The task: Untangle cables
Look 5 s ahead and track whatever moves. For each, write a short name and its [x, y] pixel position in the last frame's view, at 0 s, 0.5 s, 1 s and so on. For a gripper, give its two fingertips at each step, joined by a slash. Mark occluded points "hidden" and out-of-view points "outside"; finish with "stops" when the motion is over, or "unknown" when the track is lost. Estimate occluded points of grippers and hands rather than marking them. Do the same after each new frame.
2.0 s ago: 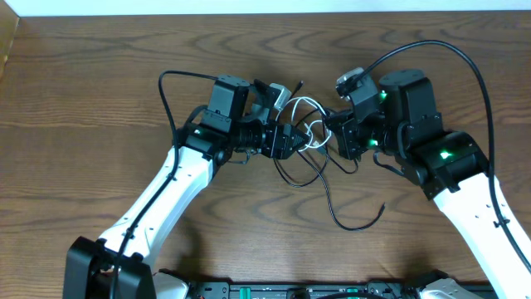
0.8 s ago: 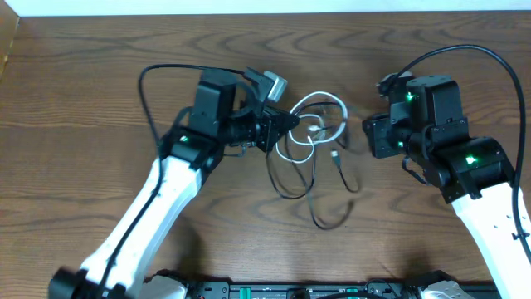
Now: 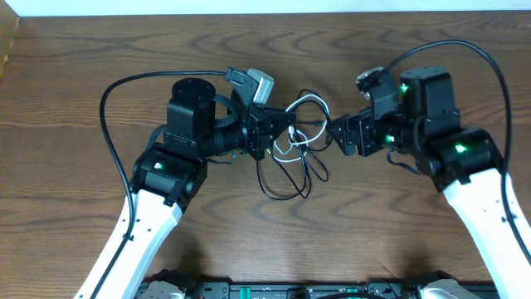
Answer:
white cable: [300, 130] [299, 130] [305, 131] [286, 128] [277, 129] [280, 132] [285, 137] [290, 141] [309, 138] [327, 135] [325, 139]
black cable: [297, 152] [297, 152] [305, 149] [296, 151] [291, 151] [292, 153] [297, 157] [302, 161] [312, 154] [322, 147] [321, 151]
robot's left gripper: [294, 115]/[295, 116] [293, 116]/[294, 116] [292, 115]/[293, 116] [248, 104]/[249, 104] [224, 105]/[225, 106] [238, 113]/[239, 113] [271, 118]/[272, 118] [273, 116]/[274, 116] [256, 118]/[278, 126] [271, 126]/[289, 137] [282, 126]/[296, 137]
robot's right gripper: [328, 127]/[357, 116] [306, 123]/[329, 115] [345, 127]/[371, 126] [385, 131]/[417, 136] [386, 129]/[418, 135] [323, 138]/[336, 126] [303, 149]/[309, 136] [303, 143]/[303, 143] [326, 137]/[326, 137] [348, 126]/[348, 126] [334, 136]/[334, 136]

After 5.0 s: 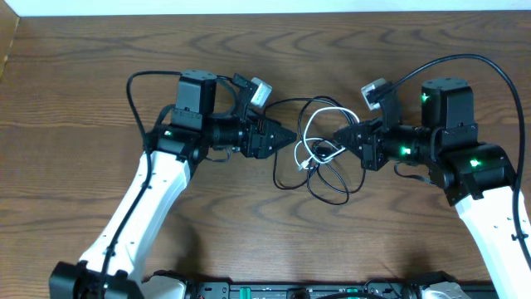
white cable: [325, 139] [328, 153] [329, 152] [329, 148] [313, 148] [295, 155] [295, 154] [314, 157] [324, 157] stops
black cable: [321, 151] [320, 155] [319, 157] [319, 159] [320, 156] [319, 159] [317, 159] [320, 162] [324, 157] stops
robot's left gripper: [282, 126]/[296, 137] [304, 124]/[315, 139] [310, 129]/[311, 129] [312, 129]/[312, 130] [308, 127]/[309, 128] [302, 127]/[302, 128] [300, 133]/[301, 133] [279, 124]/[280, 125] [236, 118]/[237, 119] [236, 127]/[238, 127] [236, 129]/[239, 130]
robot's right gripper: [334, 136]/[334, 136] [330, 143]/[330, 143] [331, 144]/[331, 144] [358, 147]/[358, 147] [343, 150]/[383, 145] [314, 152]/[345, 141] [311, 141]/[349, 131] [331, 140]/[371, 138] [375, 140]/[417, 144] [338, 149]/[371, 143] [326, 146]/[356, 142]

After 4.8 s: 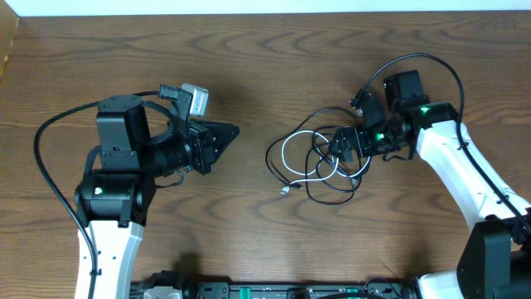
white cable: [324, 157] [324, 157] [324, 157] [324, 157] [325, 157] [333, 145] [346, 137] [357, 135] [369, 134] [374, 134] [393, 143]
black cable: [324, 157] [324, 157] [324, 157] [324, 157] [328, 156] [341, 155] [346, 159] [348, 160] [350, 160] [346, 162] [330, 155]
robot's left gripper: [237, 128]/[238, 129] [236, 132]/[239, 133] [236, 133]/[239, 134] [236, 139]/[239, 140] [237, 141]/[239, 143] [234, 141]/[242, 146] [239, 145]/[250, 150] [289, 144]/[298, 154] [321, 149]/[328, 159] [320, 157]/[321, 157] [256, 132]/[257, 132]
robot's right gripper: [329, 149]/[361, 143] [324, 145]/[353, 142] [331, 152]/[354, 154] [337, 154]/[342, 155] [341, 147]/[341, 147] [363, 108]/[363, 108] [376, 93]/[376, 93] [395, 88]/[395, 88] [399, 94]/[399, 94] [421, 101]/[421, 101] [492, 110]/[492, 110]

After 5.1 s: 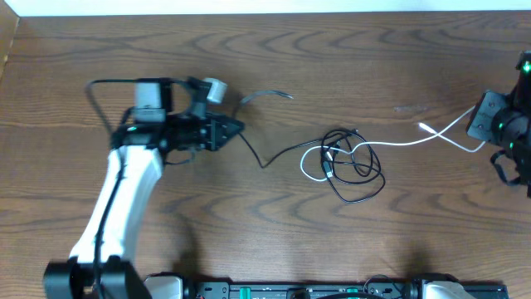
white cable: [397, 145] [370, 157] [348, 168] [348, 169] [348, 173] [347, 147] [354, 109] [367, 99] [381, 105] [394, 111] [400, 114]
black cable: [327, 154] [320, 153] [315, 153] [315, 153] [315, 154] [319, 156] [326, 172] [330, 183] [333, 184] [336, 184] [339, 184]
robot's left gripper: [242, 125]/[243, 125] [214, 120]/[215, 120] [217, 123]/[218, 123] [219, 126]/[220, 126] [219, 129]/[220, 129] [221, 132]/[222, 132] [238, 133]/[247, 139] [266, 135]/[275, 144] [305, 146]/[312, 156] [321, 156]/[328, 165] [330, 163]/[338, 171]
robot's right gripper: [498, 109]/[498, 109] [453, 103]/[481, 111] [374, 133]/[413, 125] [355, 166]/[381, 155] [360, 167]/[360, 167] [350, 132]/[350, 132] [366, 59]/[366, 59] [416, 39]/[416, 39] [420, 55]/[420, 55] [422, 58]/[422, 58] [421, 65]/[421, 65]

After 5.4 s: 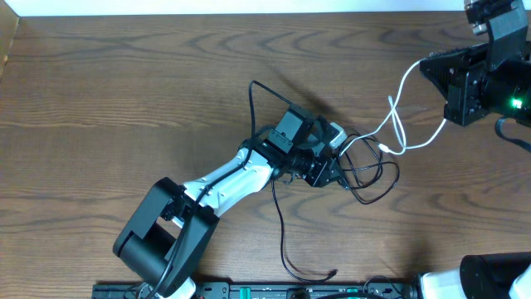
white cable: [401, 116] [401, 116] [399, 116] [397, 115] [395, 115] [425, 114] [455, 113] [473, 112] hidden hidden hidden
black cable: [342, 184] [340, 184] [335, 183] [330, 183] [325, 183] [312, 172] [300, 161] [293, 154] [295, 152] [297, 150] [299, 149]
robot's left gripper: [334, 167]/[343, 175] [329, 160]/[341, 167] [341, 173]/[355, 176] [332, 170]/[334, 170] [305, 164]/[306, 164] [244, 142]/[245, 142] [262, 143]/[263, 142] [274, 134]/[277, 134] [277, 129]/[279, 128] [278, 126]/[281, 126] [280, 124]/[282, 124]
robot's right gripper: [421, 67]/[421, 67] [421, 67]/[421, 67] [421, 67]/[421, 67] [420, 67]/[420, 67] [423, 67]/[423, 67] [454, 65]/[454, 65] [469, 64]/[469, 64] outside outside outside outside

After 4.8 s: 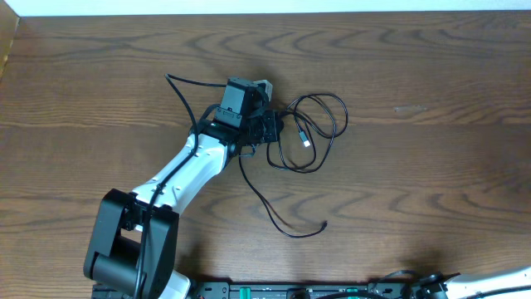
black cable: [299, 149] [299, 149] [299, 149] [300, 149] [303, 148] [303, 149] [296, 155] [290, 156] [284, 153] [285, 149] [285, 147]
robot's left gripper: [280, 124]/[282, 124] [280, 123]/[283, 122] [283, 125]/[285, 124] [290, 123]/[292, 123] [310, 124]/[312, 125] [304, 110]/[307, 111] [290, 109]/[292, 110] [272, 105]/[274, 106] [266, 93]/[267, 92] [267, 78]/[268, 77] [259, 69]/[260, 68]
robot's right gripper: outside outside outside outside [456, 67]/[500, 76] [384, 99]/[421, 90] [341, 142]/[362, 126] [326, 162]/[332, 139] [297, 154]/[300, 122] [279, 140]/[295, 113] [275, 137]/[290, 112]

